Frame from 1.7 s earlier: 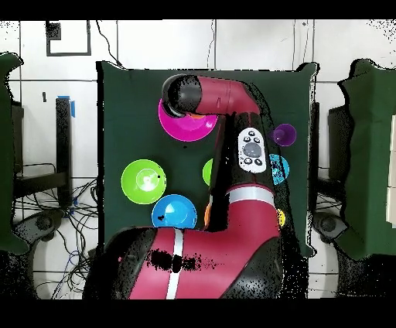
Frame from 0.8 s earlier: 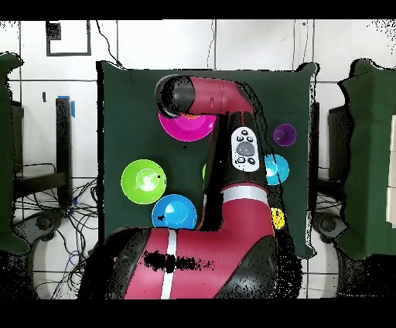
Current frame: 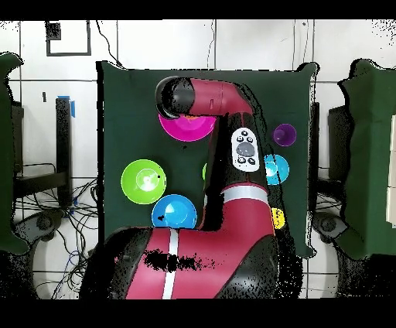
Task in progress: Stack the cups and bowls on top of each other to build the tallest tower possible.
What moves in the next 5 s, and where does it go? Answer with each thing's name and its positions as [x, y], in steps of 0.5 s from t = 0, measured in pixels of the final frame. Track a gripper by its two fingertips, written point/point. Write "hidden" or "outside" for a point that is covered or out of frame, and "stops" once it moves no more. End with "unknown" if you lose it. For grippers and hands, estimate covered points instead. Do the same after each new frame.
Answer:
small orange cup: [191, 108] [187, 109] [185, 110] [186, 109] [187, 108] [189, 113] [201, 118] [211, 123] [213, 124] hidden hidden
gripper: [183, 99]/[183, 99] [178, 100]/[178, 100] [177, 100]/[177, 100] [179, 99]/[179, 99] [180, 98]/[180, 98] [179, 107]/[179, 107] [191, 112]/[191, 112] [209, 116]/[209, 116] [201, 112]/[201, 112] [185, 107]/[185, 107] [184, 103]/[184, 103]

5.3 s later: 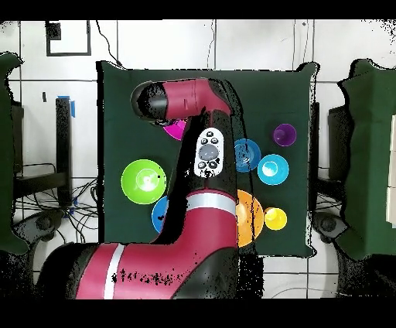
small orange cup: [187, 111] [191, 119] [193, 121] [193, 120] [192, 118] [192, 113] [190, 103] [190, 96] [191, 96] stops
gripper: [185, 105]/[185, 105] [186, 112]/[186, 112] [185, 115]/[185, 115] [183, 112]/[183, 112] [182, 111]/[182, 111] [182, 105]/[182, 105] [181, 93]/[181, 93] [181, 87]/[181, 87] [182, 87]/[182, 87] [187, 86]/[187, 86] [187, 83]/[187, 83]

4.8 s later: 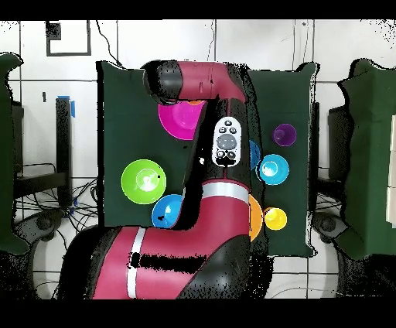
small orange cup: [195, 93] [194, 100] [193, 108] [193, 111] stops
gripper: [188, 83]/[188, 83] [186, 88]/[186, 88] [184, 100]/[184, 100] [184, 103]/[184, 103] stops

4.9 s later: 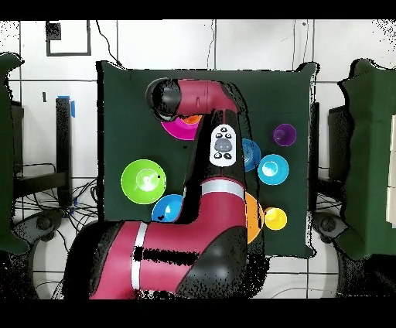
gripper: [183, 105]/[183, 105] [178, 100]/[188, 108] [178, 98]/[188, 105] [178, 96]/[188, 104] [178, 91]/[187, 98] [174, 88]/[185, 96] [169, 83]/[181, 92] [157, 103]/[168, 112] [152, 109]/[164, 118] stops

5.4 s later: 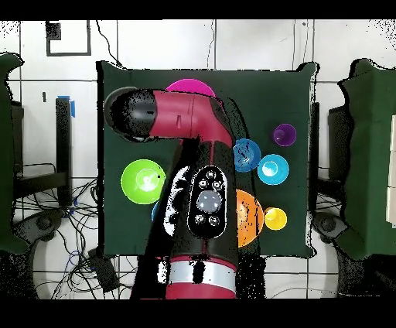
gripper: [158, 115]/[169, 124] [179, 141]/[188, 151] [187, 163]/[195, 174] [181, 177]/[189, 188] [194, 183]/[202, 193] [219, 180]/[228, 190] [217, 174]/[229, 180] [195, 168]/[208, 172] [171, 169]/[184, 171] [180, 165]/[193, 168] [189, 164]/[202, 168]

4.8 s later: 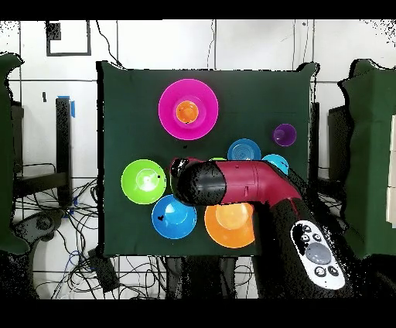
gripper: [186, 165]/[199, 168] [190, 166]/[204, 169] [201, 168]/[214, 172] [214, 168]/[227, 173] [215, 166]/[227, 171] [207, 170]/[218, 175] [203, 175]/[213, 180] [202, 173]/[213, 178] [203, 175]/[214, 181] [202, 190]/[213, 196] [204, 196]/[215, 202]

